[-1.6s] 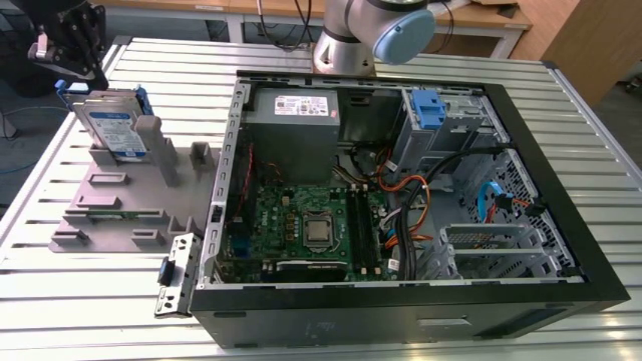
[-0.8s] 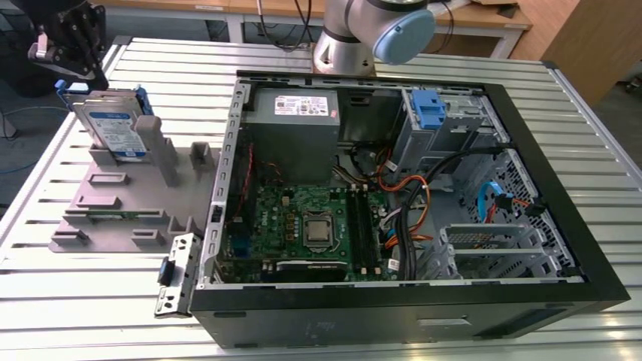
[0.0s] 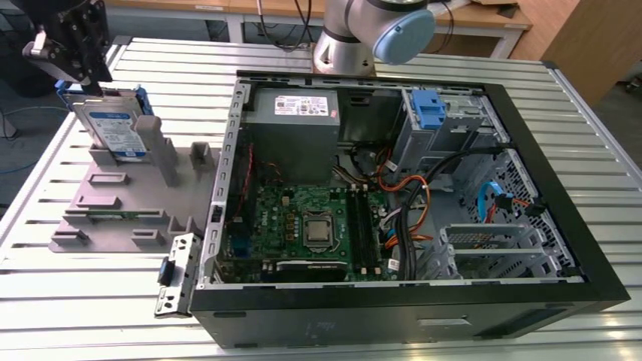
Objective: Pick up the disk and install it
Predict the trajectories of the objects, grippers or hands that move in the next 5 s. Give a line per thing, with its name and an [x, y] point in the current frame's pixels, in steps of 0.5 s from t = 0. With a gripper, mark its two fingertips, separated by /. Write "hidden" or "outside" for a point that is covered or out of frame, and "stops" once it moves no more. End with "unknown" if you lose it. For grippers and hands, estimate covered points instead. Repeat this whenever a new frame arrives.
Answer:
black robot gripper: [94, 94]/[105, 81] [91, 97]/[107, 77] [89, 99]/[108, 73] [90, 100]/[106, 73] [93, 104]/[106, 77] [96, 108]/[106, 81] [97, 109]/[107, 82] [98, 111]/[108, 84] [99, 112]/[109, 86] stops

